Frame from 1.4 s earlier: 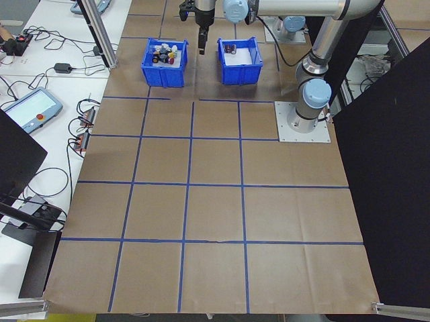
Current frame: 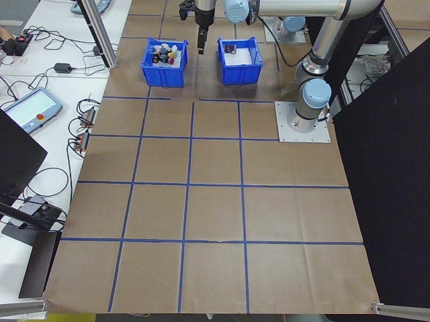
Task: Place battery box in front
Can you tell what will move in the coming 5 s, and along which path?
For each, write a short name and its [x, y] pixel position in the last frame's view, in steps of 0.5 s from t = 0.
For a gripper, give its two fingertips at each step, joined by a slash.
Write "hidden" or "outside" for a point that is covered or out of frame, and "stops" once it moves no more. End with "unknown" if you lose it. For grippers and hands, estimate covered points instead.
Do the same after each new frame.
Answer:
blue bin with colorful buttons: [165, 62] [165, 62] [165, 62] [165, 62] [165, 62] [165, 62] [165, 62] [164, 61] [161, 57] [159, 47] [159, 27]
left gripper: outside outside outside outside [170, 32]/[187, 37] [171, 39]/[188, 43] [172, 49]/[190, 52] [174, 55]/[190, 57] [177, 49]/[186, 50] [179, 38]/[183, 38] [179, 17]/[183, 17]
right gripper: [201, 54]/[202, 49] [201, 54]/[202, 49] [201, 54]/[202, 48] [208, 55]/[207, 49] [231, 60]/[224, 52] [246, 57]/[236, 51] [258, 50]/[245, 47] [267, 46]/[251, 45] [264, 50]/[249, 49] [262, 53]/[248, 52] [260, 53]/[249, 54]

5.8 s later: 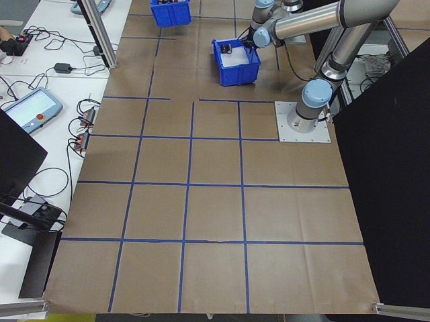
blue bin with colorful buttons: [171, 5] [182, 6] [194, 8] [198, 7] [200, 6] [206, 5] [213, 11] [218, 18] [221, 24] [224, 32] [226, 42]
blue bin with dark batteries: [236, 62] [220, 61] [204, 60] [186, 56] [170, 53] [168, 52] [167, 56] stops
left gripper: outside outside outside outside outside outside [232, 5]/[235, 5] [234, 8]/[237, 8] [237, 14]/[239, 14] [239, 22]/[242, 22] [242, 32]/[245, 32]
right gripper: [255, 50]/[251, 50] [238, 50]/[235, 50] [222, 50]/[219, 50] [204, 48]/[201, 48] [189, 46]/[186, 46] [186, 46]/[183, 46] [187, 48]/[183, 48] [191, 49]/[184, 48] [197, 50]/[184, 45] [199, 50]/[186, 43] [197, 49]/[190, 43]

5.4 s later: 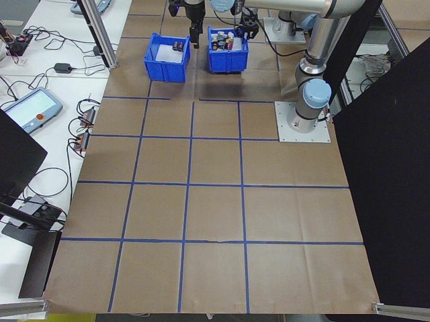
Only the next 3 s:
left gripper: [244, 40]/[247, 40] [242, 40]/[250, 41] [239, 41]/[253, 43] [236, 38]/[253, 41] [230, 27]/[248, 30] outside outside
right gripper: [196, 48]/[193, 42] [199, 49]/[197, 44] [203, 50]/[201, 45] [204, 51]/[204, 46] [202, 52]/[202, 46] stops

